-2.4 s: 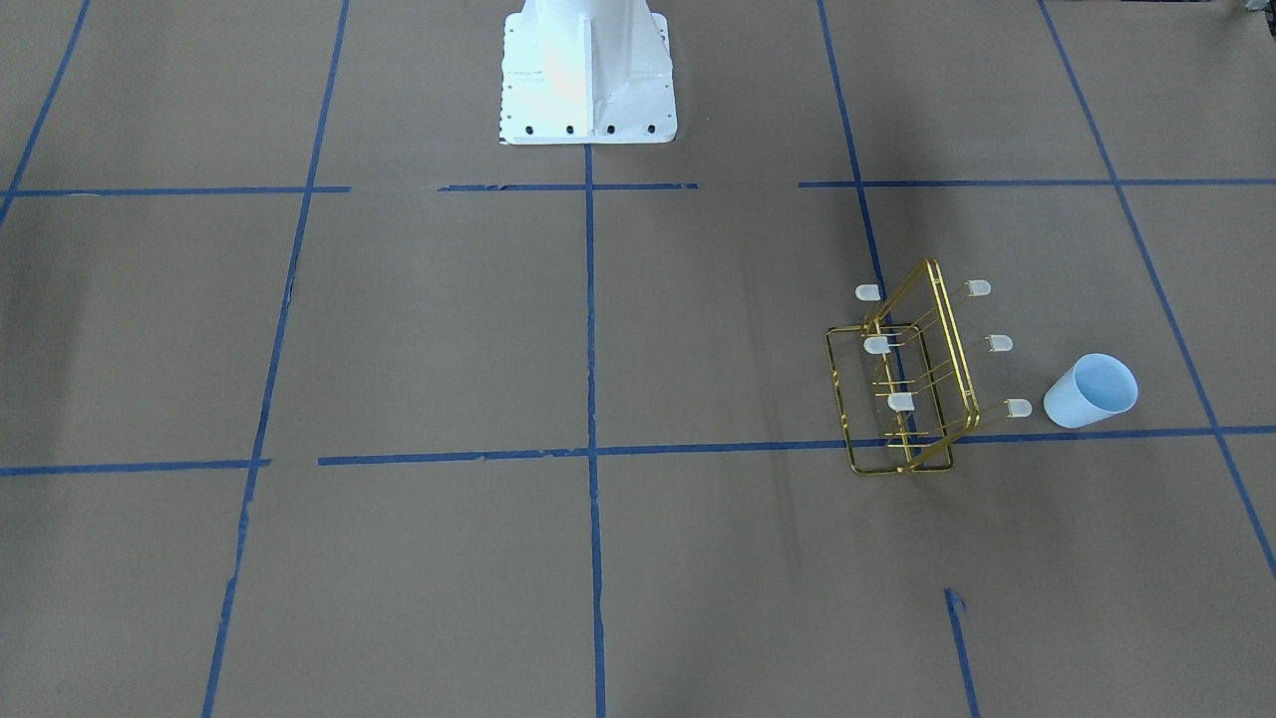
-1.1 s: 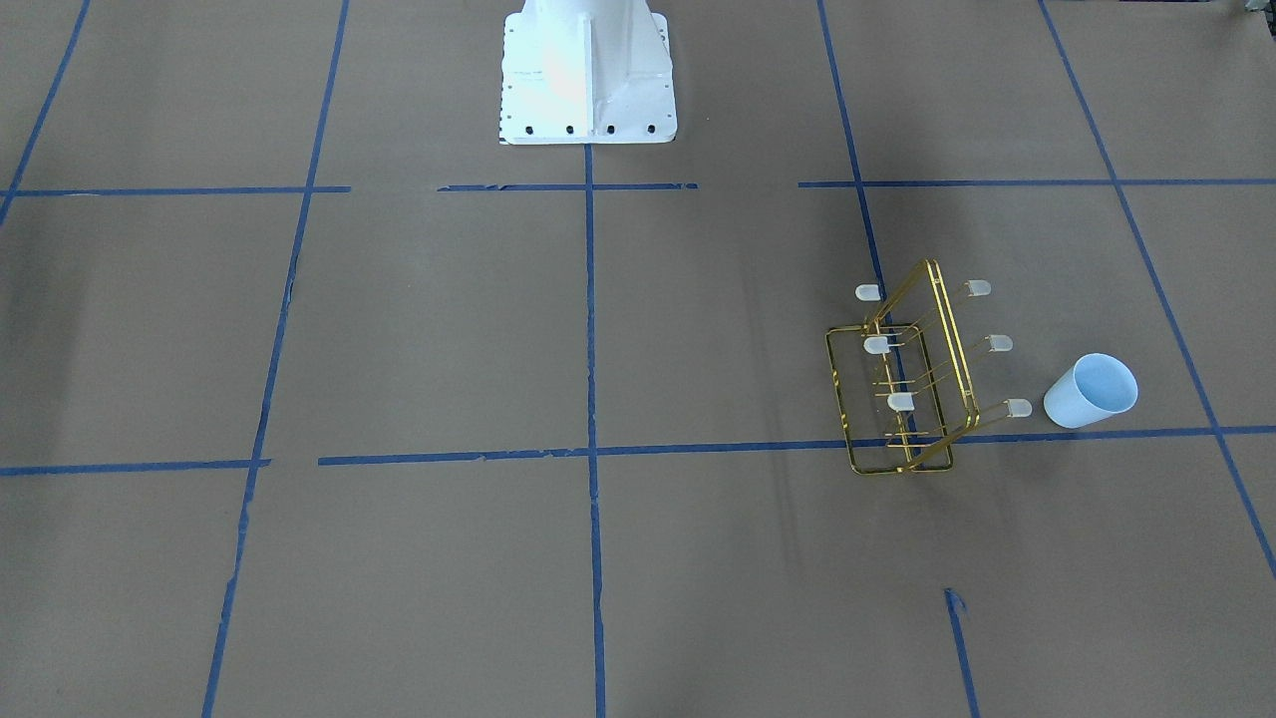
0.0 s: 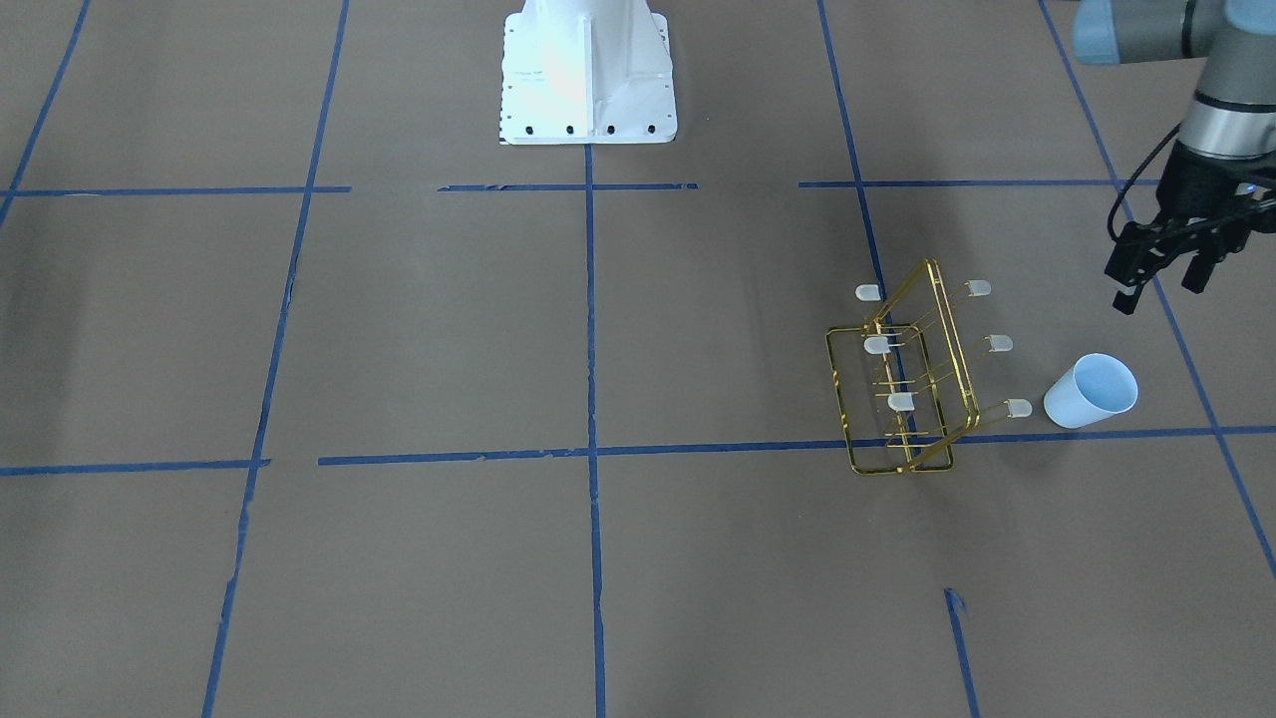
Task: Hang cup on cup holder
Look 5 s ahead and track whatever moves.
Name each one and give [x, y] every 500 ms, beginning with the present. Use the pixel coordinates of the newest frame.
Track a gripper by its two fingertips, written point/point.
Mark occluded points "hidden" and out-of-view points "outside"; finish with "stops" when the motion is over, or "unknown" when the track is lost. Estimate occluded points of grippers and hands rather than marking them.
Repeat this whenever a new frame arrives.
robot's left gripper: [1192, 290]/[1127, 308] [1115, 317]/[1060, 339] [1129, 333]/[1075, 355] [1117, 336]/[1063, 358] [1122, 344]/[1067, 367] [1107, 359]/[1053, 382] [1106, 371]/[1052, 396] [1108, 372]/[1054, 397] [1109, 373]/[1056, 399] [1102, 379]/[1049, 404] [1106, 384]/[1054, 410]

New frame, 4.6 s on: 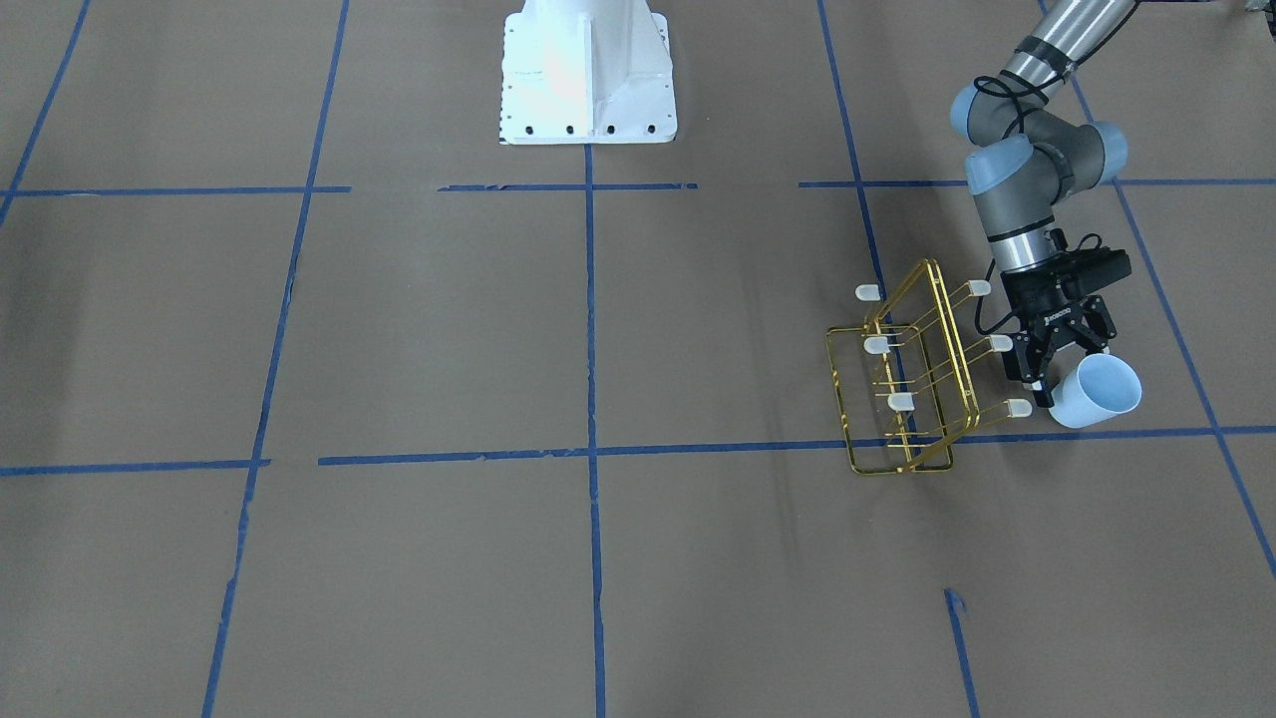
light blue cup: [1097, 391] [1097, 391] [1098, 391] [1100, 391] [1108, 394] [1115, 397] [1155, 362] [1196, 321] [1205, 275] [1196, 244] [1164, 230]
robot's left gripper: [1101, 380]/[1048, 405] [1107, 384]/[1055, 410] [1111, 388]/[1059, 414] [1113, 396]/[1063, 422] [1116, 403]/[1069, 429] [1121, 413]/[1084, 432] [1167, 397]/[1126, 414] [1196, 347]/[1158, 351] [1191, 302]/[1181, 288] [1169, 276]/[1198, 257] [1137, 250]/[1206, 231]

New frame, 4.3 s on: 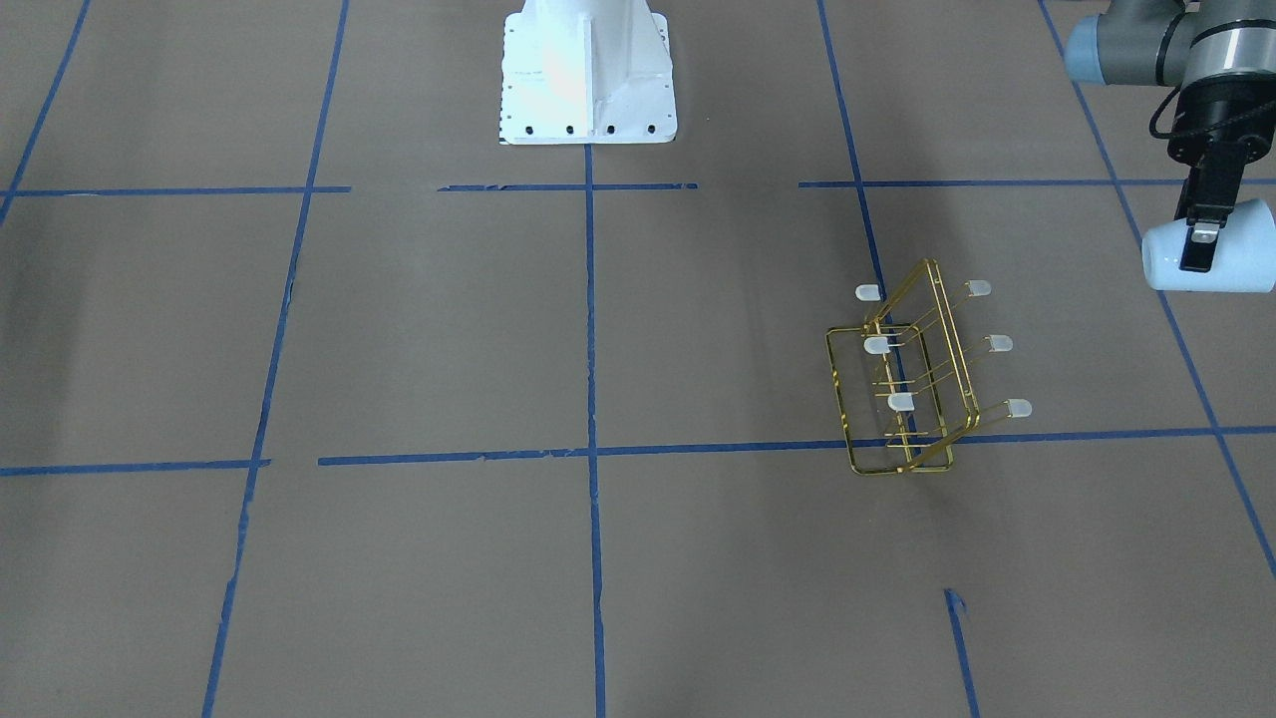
light blue cup: [1210, 249] [1178, 236] [1146, 223] [1115, 214] [1088, 235] [1062, 256] [1038, 274] [1023, 285] [1010, 287] [995, 289] [977, 296]
robot's left gripper: [1181, 289]/[1192, 271] [1151, 259]/[1205, 240] [1115, 245]/[1193, 230] [1073, 230]/[1155, 222] [1055, 234]/[1128, 230] [1047, 264]/[1110, 263] [1021, 294]/[1078, 294] [1012, 305]/[1067, 305] [996, 300]/[1049, 301] [991, 299]/[1044, 300] [983, 290]/[1058, 291]

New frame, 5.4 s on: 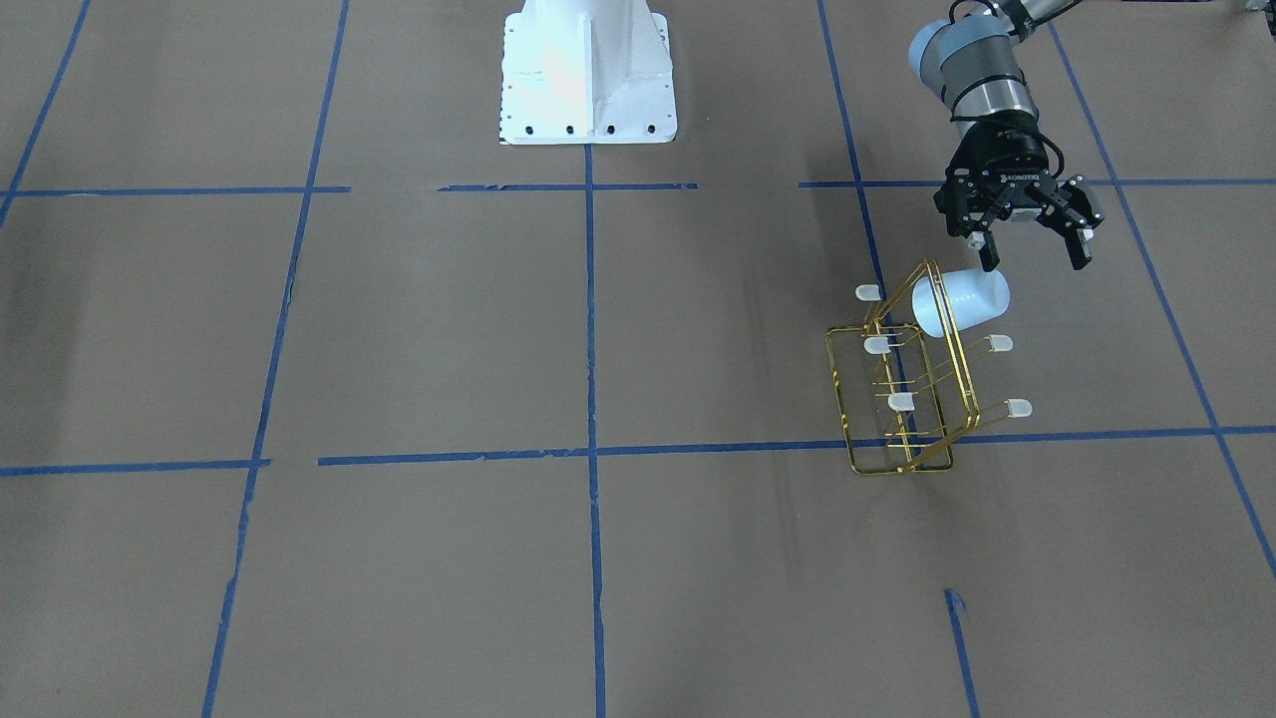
robot's left gripper: [994, 268]/[1078, 266] [995, 240]/[1095, 229] [1051, 260]/[1143, 238] [1166, 279]/[1230, 262] outside outside outside outside outside outside outside

